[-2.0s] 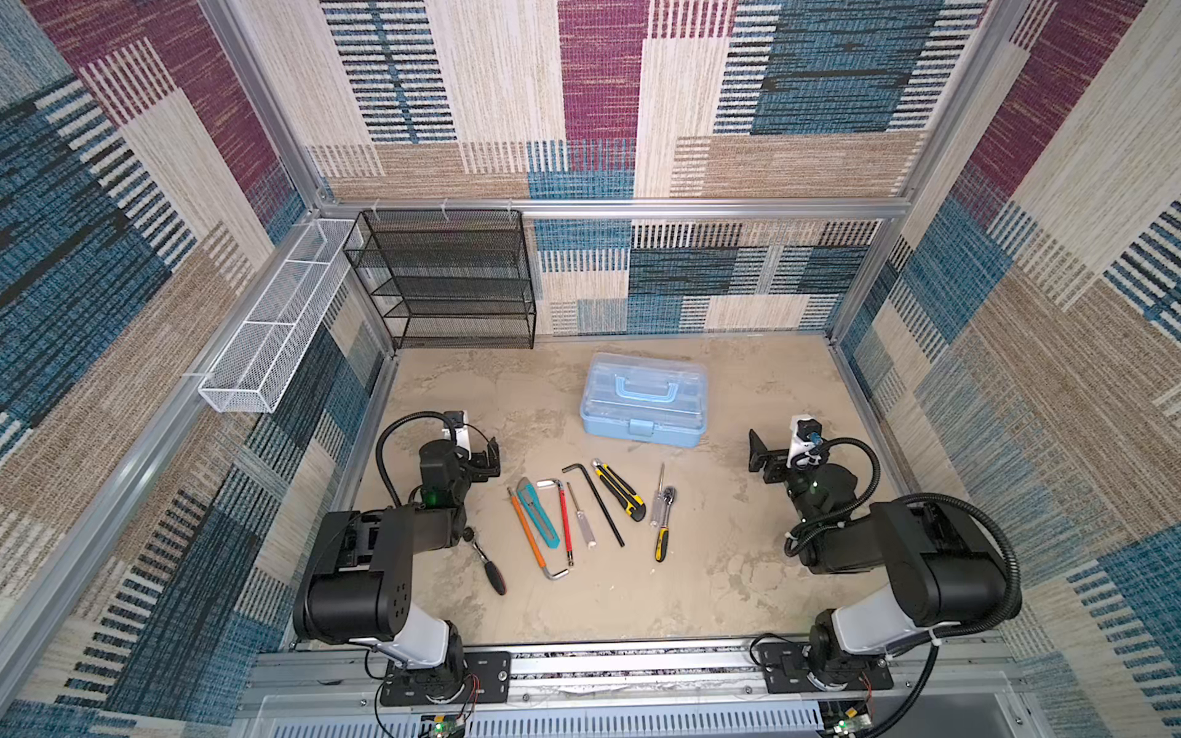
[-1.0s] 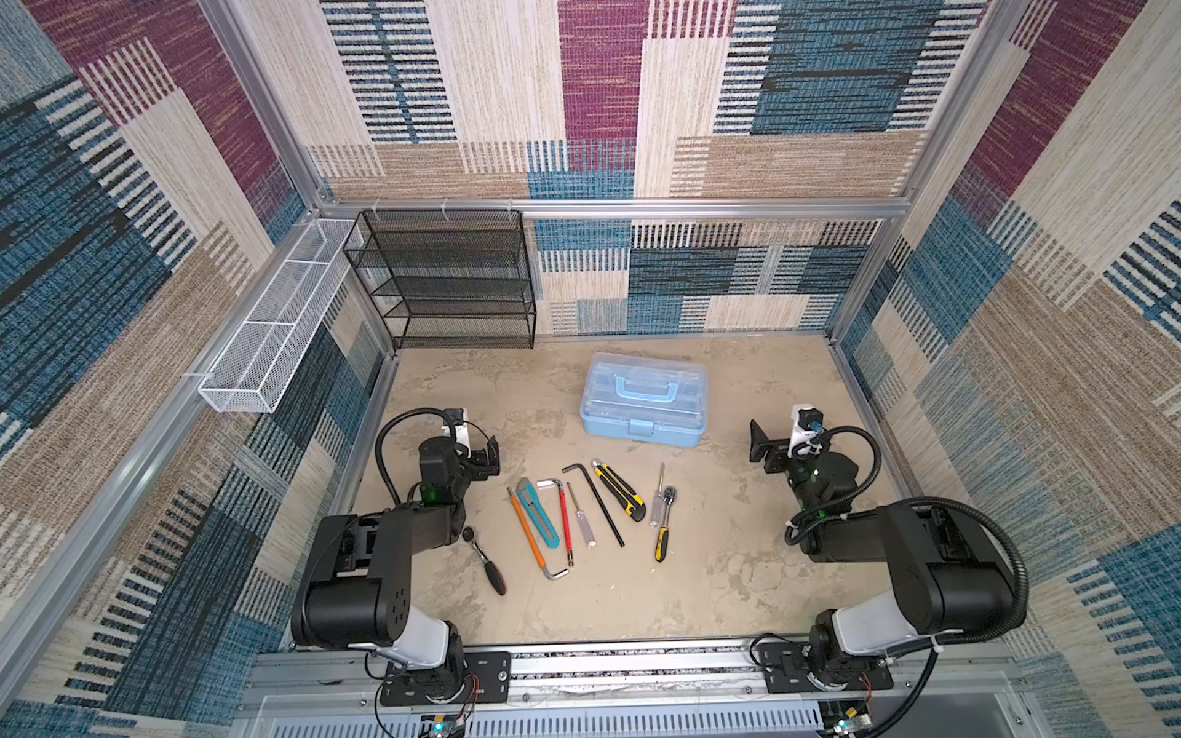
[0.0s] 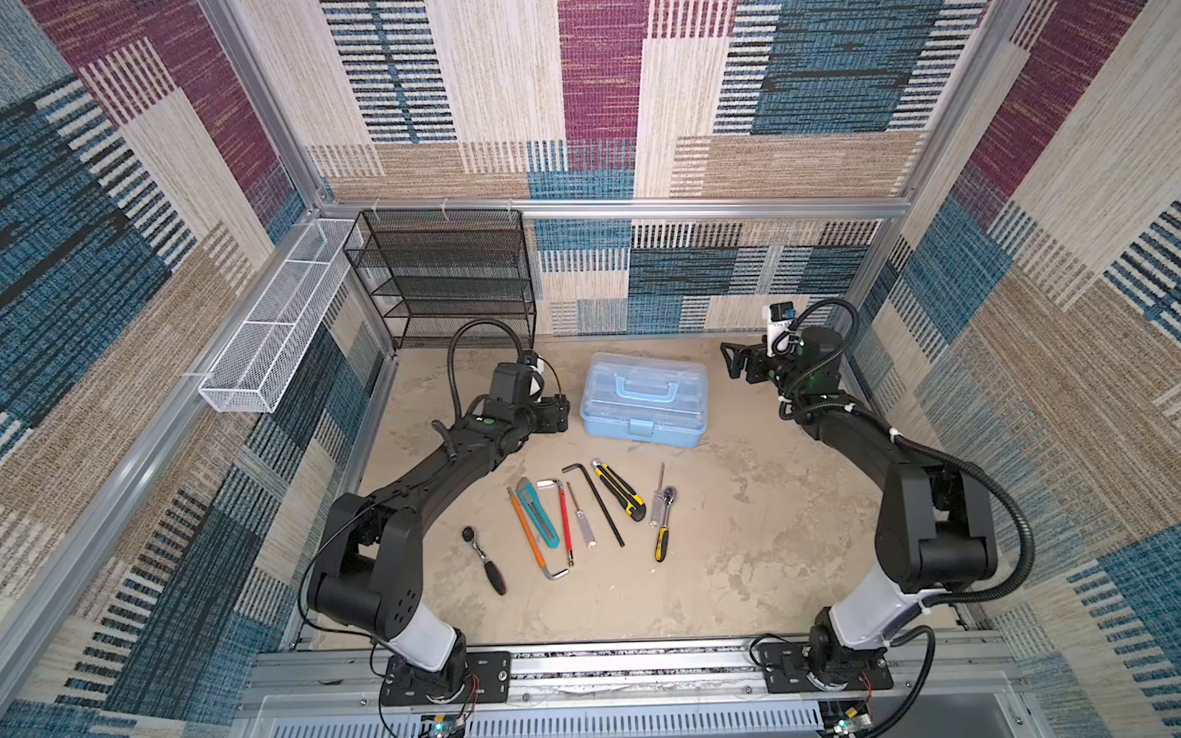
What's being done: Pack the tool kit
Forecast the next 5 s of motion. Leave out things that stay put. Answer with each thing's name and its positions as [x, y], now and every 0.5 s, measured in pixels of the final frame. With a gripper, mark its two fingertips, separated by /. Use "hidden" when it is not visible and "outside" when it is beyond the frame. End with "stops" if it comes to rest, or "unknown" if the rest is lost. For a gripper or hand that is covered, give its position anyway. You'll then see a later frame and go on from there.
blue toolbox with clear lid: [644, 399] [644, 399] [644, 399] [650, 393] [655, 392] [660, 392] [665, 393] [667, 396] [668, 400] [677, 404] [681, 408]
robot's left gripper: [533, 406]/[567, 405] [580, 413]/[611, 410] [600, 416]/[627, 412] [609, 407]/[636, 404] [616, 406]/[642, 402] [613, 400]/[639, 395] [605, 406]/[631, 400] [601, 414]/[627, 407] [603, 417]/[628, 410] [614, 420]/[636, 411] [629, 422]/[649, 410]
robot's right gripper: [723, 345]/[761, 339] [671, 335]/[702, 322] [658, 342]/[684, 330] [663, 374]/[686, 364] [678, 396]/[704, 390] [684, 364]/[718, 359] [664, 360]/[700, 354] [663, 370]/[694, 364] [662, 381]/[690, 373] [676, 384]/[702, 380] [689, 387]/[713, 388]

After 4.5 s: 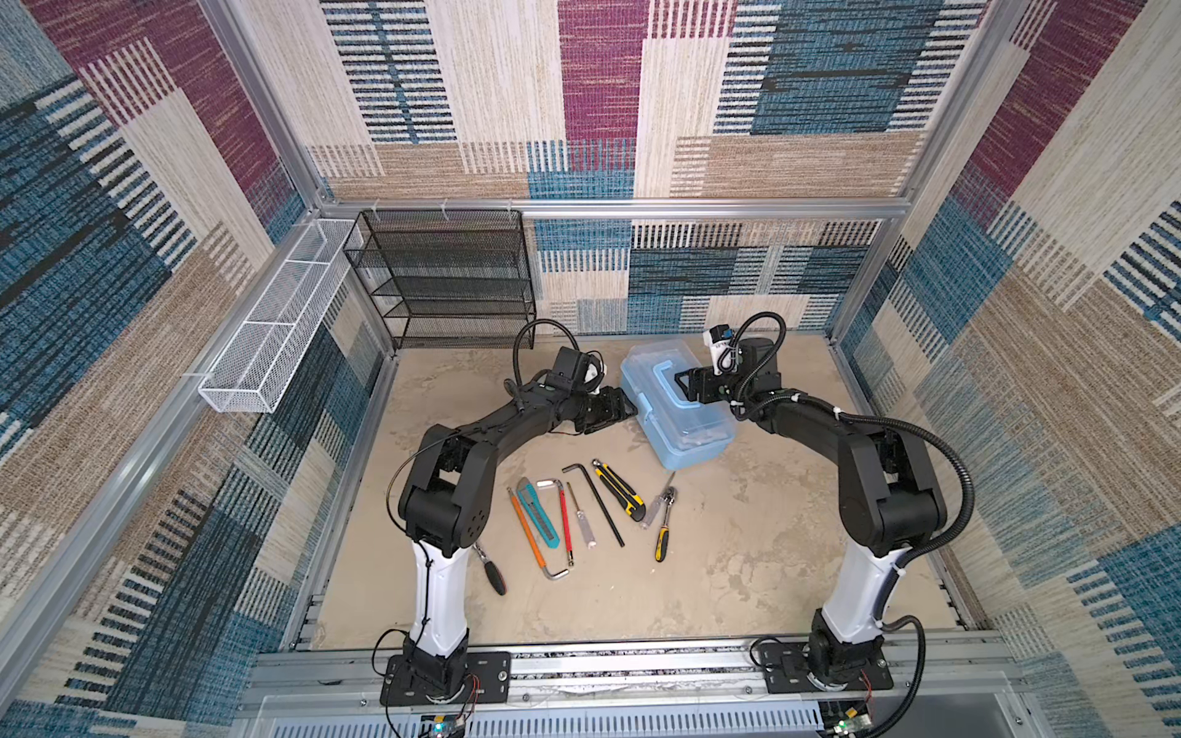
robot's left gripper: [614, 420]/[636, 411] [630, 423]/[649, 411] [650, 420]/[668, 407] [659, 409]/[673, 395] [665, 400]/[675, 386] [668, 395]/[675, 381] [667, 396]/[673, 383] [668, 396]/[671, 384] [682, 387]/[682, 378] [675, 389]/[677, 379] [666, 384]/[670, 373]
robot's right gripper: [676, 384]/[702, 380] [689, 388]/[712, 388] [694, 390]/[715, 393] [699, 388]/[721, 392] [703, 384]/[725, 389] [706, 382]/[728, 388] [706, 381]/[727, 387] [707, 381]/[727, 387] [704, 395]/[721, 400] [703, 398]/[720, 403] [702, 416]/[720, 424]

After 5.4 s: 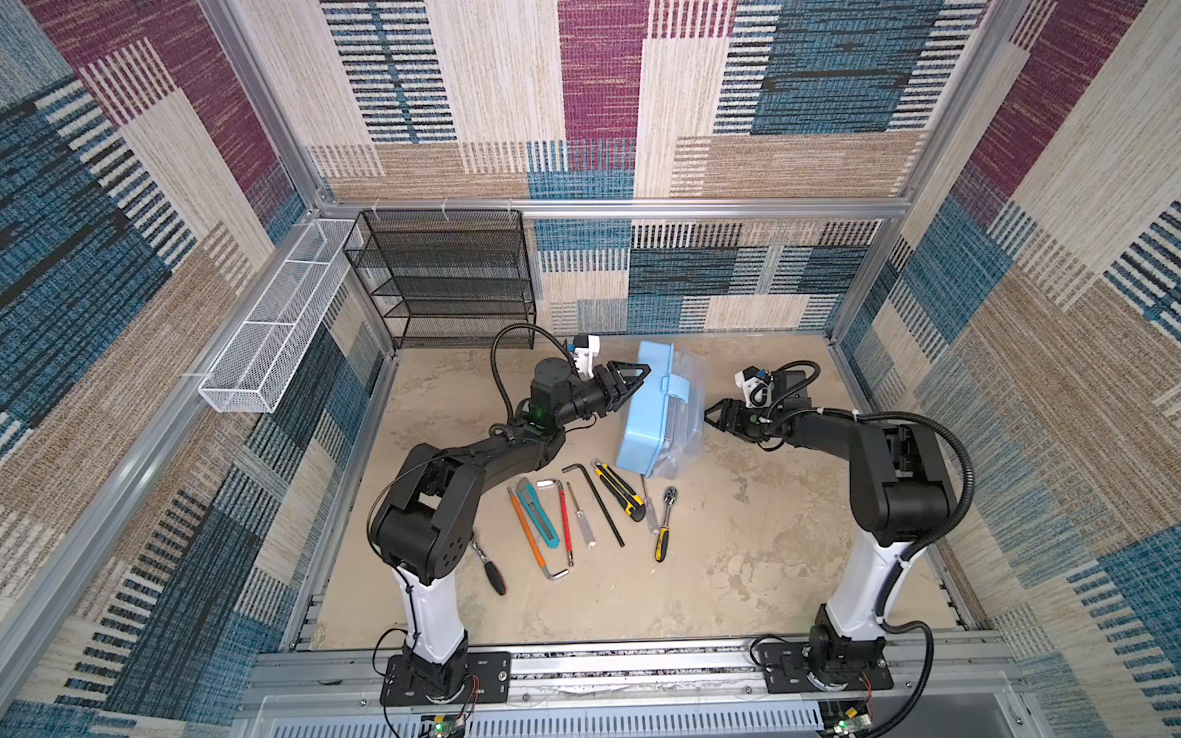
robot's left gripper: [643, 380]/[650, 369] [626, 394]/[638, 384] [624, 414]/[639, 403] [642, 418]/[657, 408] [662, 430]/[676, 419] [645, 433]/[662, 423] [631, 440]/[650, 430] [624, 440]/[643, 431] [622, 443]/[642, 433] [620, 441]/[640, 431] [624, 430]/[644, 420]
robot's right gripper: [702, 415]/[720, 423] [701, 410]/[718, 419] [697, 407]/[711, 417] [694, 389]/[707, 399] [699, 375]/[713, 382] [699, 393]/[714, 396] [701, 393]/[723, 399] [676, 381]/[707, 383] [663, 390]/[697, 386] [664, 388]/[692, 384] [676, 387]/[700, 387]

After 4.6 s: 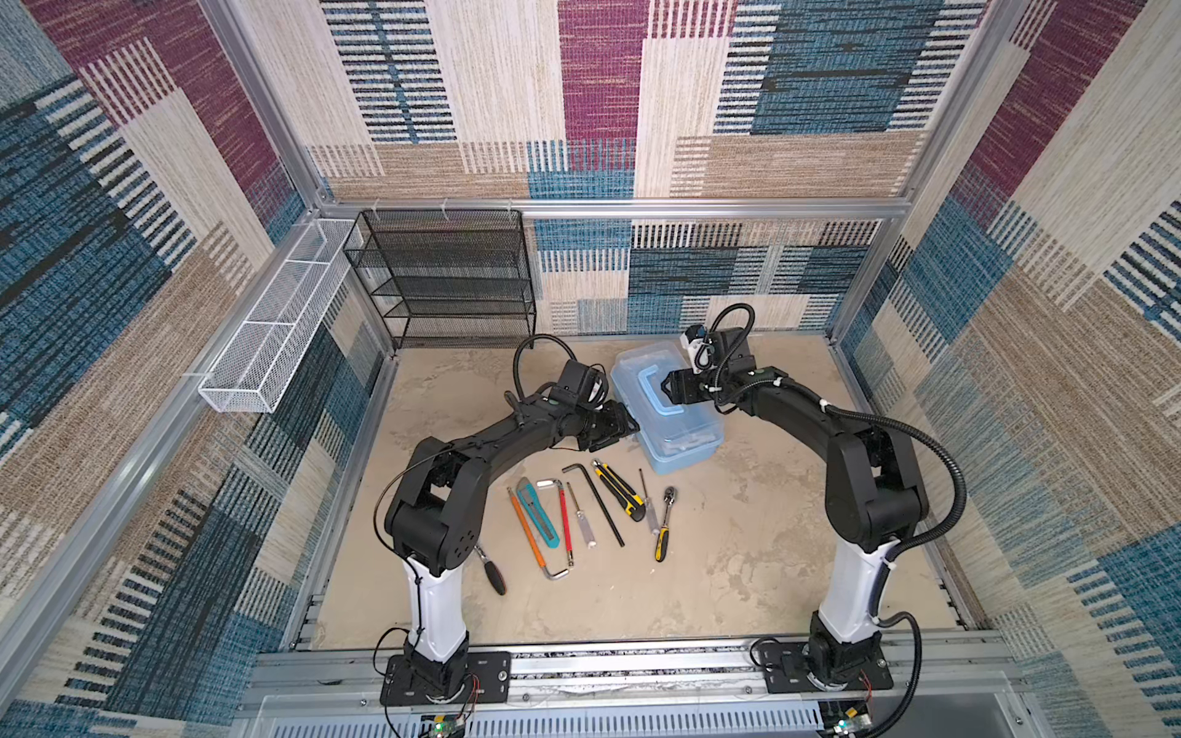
blue toolbox with clear lid: [666, 406] [669, 417] [676, 424] [679, 427] [678, 427] [670, 421] [664, 419] [658, 417] [651, 415] [649, 406] [667, 404]
robot's left gripper: [619, 439]/[640, 428] [626, 430]/[645, 419] [631, 426]/[648, 414] [653, 410]/[667, 398] [668, 398]/[677, 386] [682, 377]/[683, 375] [689, 369]/[691, 367] [695, 367]/[697, 365] [690, 368]/[692, 366] [694, 362]/[696, 360] [711, 356]/[713, 354]
robot's right gripper: [666, 388]/[693, 383] [677, 388]/[699, 390] [694, 389]/[709, 398] [697, 390]/[708, 403] [699, 389]/[708, 403] [702, 386]/[710, 402] [701, 379]/[716, 396] [716, 382]/[742, 396] [727, 391]/[757, 405] [730, 396]/[761, 410] [735, 397]/[766, 412]

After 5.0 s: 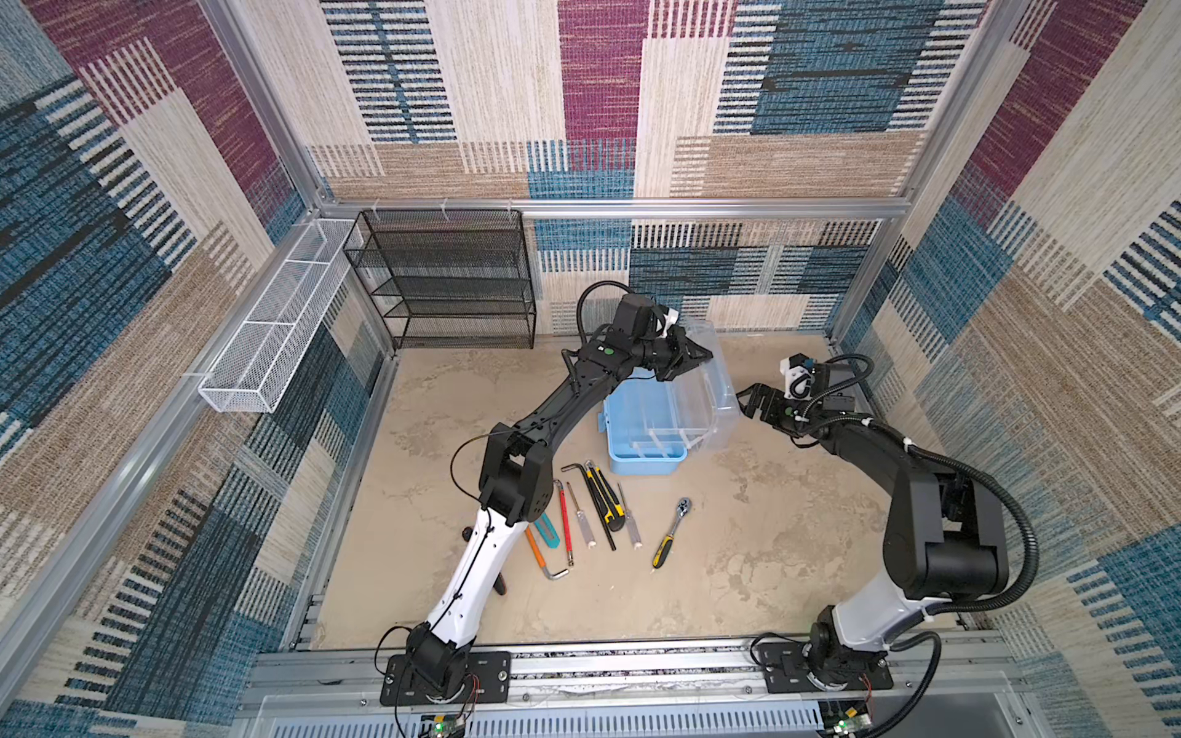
robot's left gripper: [710, 357]/[712, 355] [713, 362]/[721, 352] [713, 352]/[726, 337] [680, 363]/[694, 348] [643, 384]/[660, 369] [621, 406]/[640, 393] [633, 419]/[648, 410] [657, 424]/[672, 415] [633, 405]/[659, 393] [599, 404]/[628, 402] [558, 429]/[585, 433]
robot's right gripper: [735, 397]/[765, 412] [746, 400]/[777, 416] [760, 398]/[791, 416] [758, 405]/[784, 421] [751, 406]/[769, 422] [736, 402]/[751, 416] [733, 387]/[743, 398] [735, 365]/[748, 378] [754, 354]/[777, 372] [761, 391]/[785, 413] [704, 461]/[727, 484]

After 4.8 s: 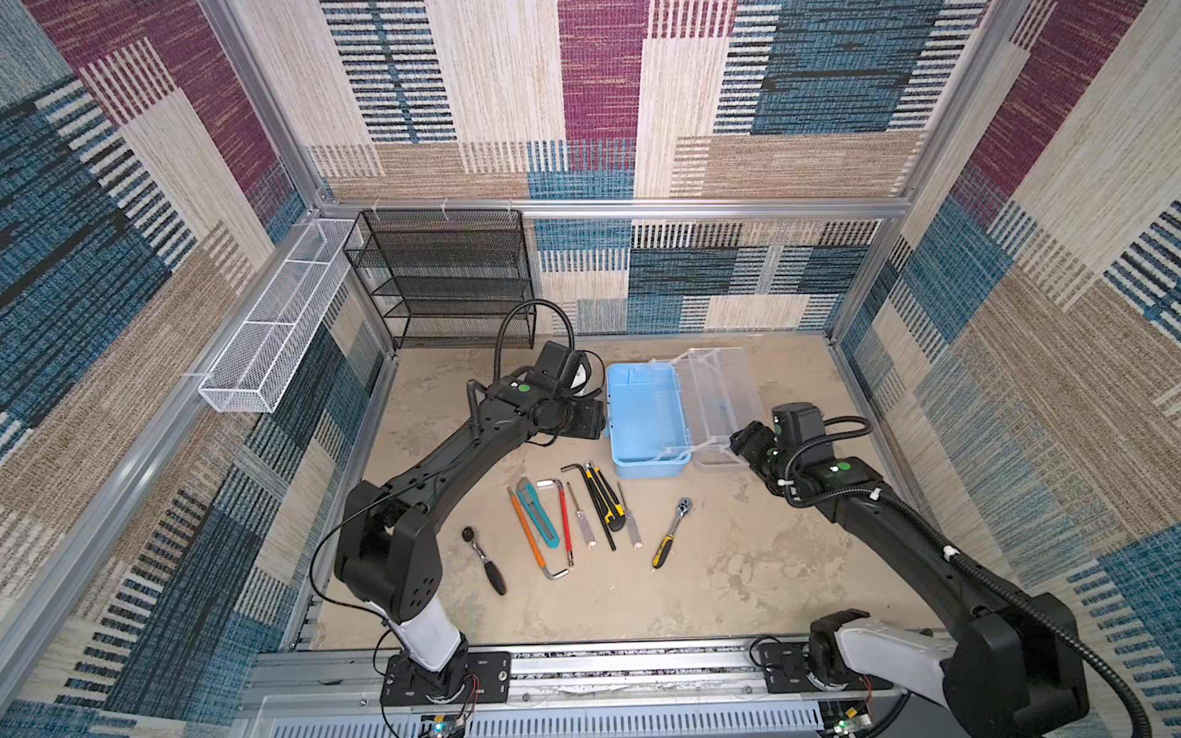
ratchet with yellow-black handle: [670, 533] [670, 533] [670, 534] [676, 531] [710, 504] [764, 459] [754, 438] [744, 417] [737, 401] stops
robot's left gripper: [576, 421]/[604, 424] [540, 445]/[570, 449] [511, 463]/[553, 463] [503, 474]/[546, 472] [491, 477]/[540, 471] [470, 488]/[519, 475] [456, 527]/[505, 507] [473, 544]/[512, 525] [473, 549]/[510, 530] [474, 549]/[510, 531] [476, 561]/[504, 546]
robot's right gripper: [732, 436]/[756, 461] [676, 496]/[698, 518] [669, 519]/[684, 533] [683, 529]/[685, 531] [711, 496]/[713, 499] [778, 435]/[781, 437] [755, 374]/[758, 375] [733, 381]/[736, 381] [730, 388]/[733, 388] [728, 388]/[737, 388] [723, 377]/[746, 379]

